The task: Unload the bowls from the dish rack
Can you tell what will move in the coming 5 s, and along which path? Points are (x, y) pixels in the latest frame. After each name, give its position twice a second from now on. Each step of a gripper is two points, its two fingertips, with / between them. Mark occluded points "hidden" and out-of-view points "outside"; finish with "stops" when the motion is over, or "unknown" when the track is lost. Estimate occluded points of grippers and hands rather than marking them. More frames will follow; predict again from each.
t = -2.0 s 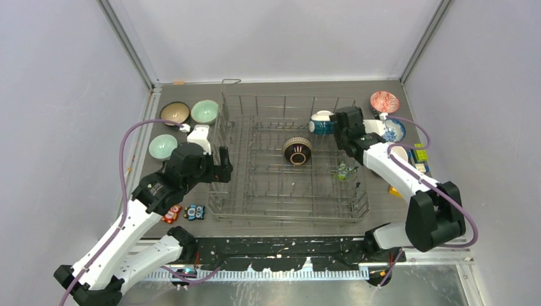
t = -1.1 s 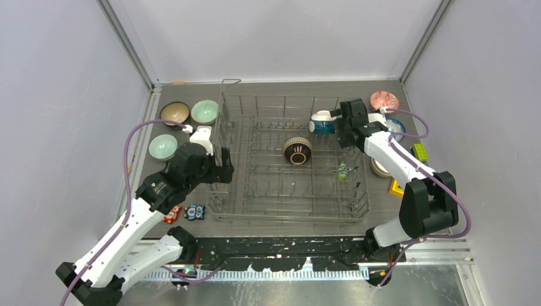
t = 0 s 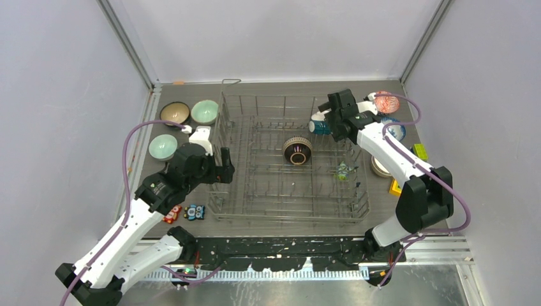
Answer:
teal and white bowl: (323, 123) (323, 123) (323, 122) (321, 117) (320, 114) (319, 113) (319, 112) (319, 112) (319, 112) (323, 117) (334, 129)
robot's left gripper: (207, 166)/(233, 168) (207, 167)/(233, 169) (207, 168)/(233, 169) (208, 168)/(233, 170) (209, 169)/(233, 171) (210, 169)/(234, 171) (211, 168)/(235, 171) (211, 165)/(236, 168) (215, 163)/(239, 168) (214, 154)/(224, 155) (217, 150)/(226, 151)
robot's right gripper: (323, 110)/(333, 130) (322, 118)/(332, 138) (325, 120)/(332, 139) (327, 115)/(332, 133) (327, 114)/(331, 128) (327, 109)/(330, 123) (326, 105)/(329, 120) (340, 80)/(353, 94) (341, 116)/(360, 123) (349, 134)/(355, 137) (348, 137)/(360, 143)

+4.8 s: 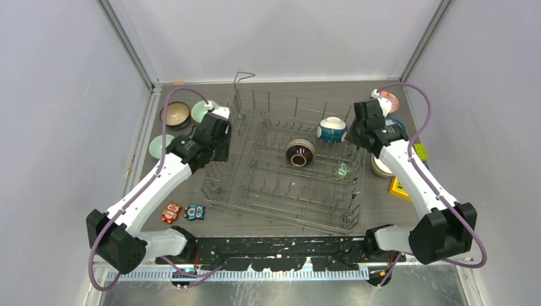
wire dish rack: (289, 158) (291, 157) (294, 154) (291, 148) stops
dark brown patterned bowl: (300, 153) (304, 151) (311, 149) (310, 146) (309, 145) (309, 145) (309, 145) (309, 145) (305, 147) (302, 149) (298, 151)
teal and white bowl: (332, 129) (336, 129) (347, 132) (348, 134) (348, 135) (347, 135) (347, 135) (347, 135) (346, 140) (343, 143) (340, 147)
robot's left gripper: (215, 151)/(225, 153) (219, 144)/(229, 147) (228, 128)/(237, 132) (227, 113)/(235, 117) (215, 96)/(238, 106) (200, 140)/(224, 131) (218, 182)/(234, 164) (225, 170)/(235, 161) (218, 164)/(222, 161) (215, 162)/(220, 159) (209, 160)/(213, 157)
robot's right gripper: (351, 136)/(357, 139) (354, 134)/(373, 143) (361, 138)/(381, 149) (360, 139)/(381, 149) (360, 137)/(381, 147) (354, 135)/(375, 144) (352, 135)/(373, 144) (355, 126)/(377, 135) (359, 119)/(384, 127) (356, 116)/(379, 122) (353, 120)/(375, 126)

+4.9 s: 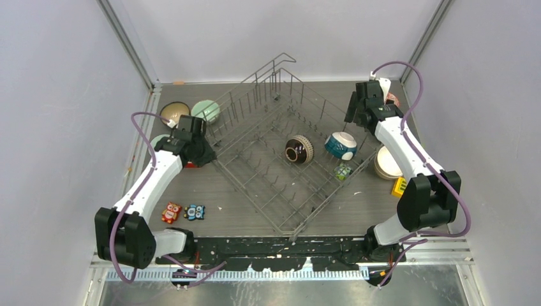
dark brown patterned bowl: (298, 150) (296, 157) (294, 165) (297, 167) (302, 167) (304, 164) (302, 161) stops
teal and white bowl: (341, 145) (339, 157) (338, 168) (340, 176) (344, 181) (344, 184) (341, 184) stops
robot's left gripper: (209, 160)/(214, 157) (207, 160)/(212, 157) (203, 161)/(207, 159) (207, 157)/(211, 156) (218, 145)/(221, 144) (224, 131)/(227, 131) (230, 119)/(232, 119) (229, 116)/(234, 114) (218, 120)/(236, 114) (212, 141)/(231, 134) (215, 145)/(232, 138)
robot's right gripper: (354, 119)/(377, 124) (354, 128)/(367, 131) (356, 145)/(366, 149) (363, 160)/(370, 163) (368, 164)/(374, 166) (355, 160)/(372, 167) (340, 149)/(356, 155) (315, 143)/(328, 150) (304, 143)/(317, 150) (301, 146)/(315, 152) (298, 148)/(313, 154)

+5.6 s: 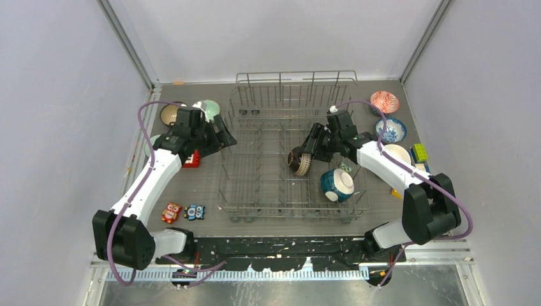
dark brown patterned bowl: (300, 161) (296, 162) (294, 164) stops
teal and white bowl: (337, 185) (333, 187) (330, 189) (328, 191) (326, 194) (325, 195) (325, 195) (326, 194) stops
robot's left gripper: (219, 150)/(235, 142) (220, 151)/(236, 143) (219, 150)/(235, 143) (216, 150)/(233, 143) (212, 152)/(230, 145) (201, 146)/(220, 142) (204, 166)/(219, 166) (210, 181)/(211, 181) stops

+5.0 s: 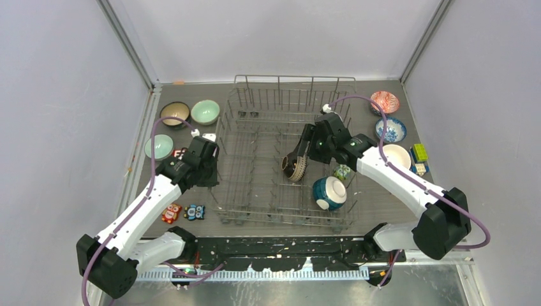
robot's right gripper: (295, 152)/(311, 157) (290, 154)/(306, 158) (292, 159)/(310, 164) (291, 164)/(309, 170) (292, 159)/(310, 165) (287, 161)/(306, 165) (288, 164)/(307, 170) (287, 164)/(304, 170) (288, 163)/(299, 166) (286, 160)/(292, 162) (283, 163)/(284, 163)

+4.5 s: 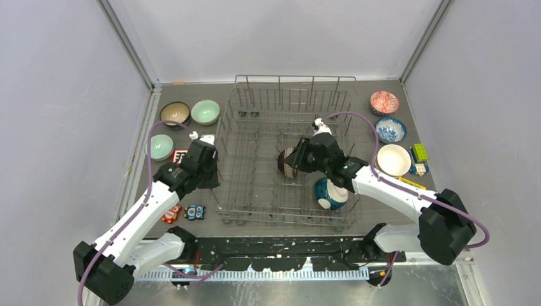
wire dish rack: (287, 154) (288, 153) (289, 153) (283, 154) (275, 153) stops
dark brown patterned bowl: (289, 162) (291, 166) (307, 130) (384, 125) (372, 124) (364, 125) (361, 132) stops
teal and white bowl: (331, 193) (332, 193) (333, 192) (327, 192) (320, 188) stops
robot's left gripper: (215, 181)/(216, 181) (216, 181)/(217, 181) (217, 180)/(218, 180) (210, 182)/(211, 182) (200, 188)/(201, 188) (199, 188)/(200, 188) (199, 188)/(200, 188) (199, 188)/(200, 188) (196, 186)/(200, 185) (187, 165)/(209, 161) (240, 164)/(265, 166)
robot's right gripper: (286, 160)/(292, 162) (283, 163)/(284, 163) (300, 127)/(301, 127) (373, 109)/(374, 109) (358, 120)/(359, 120) (350, 118)/(351, 119) (348, 128)/(349, 128) (346, 128)/(350, 130) (344, 116)/(357, 124) (358, 94)/(374, 107) (328, 143)/(346, 150)

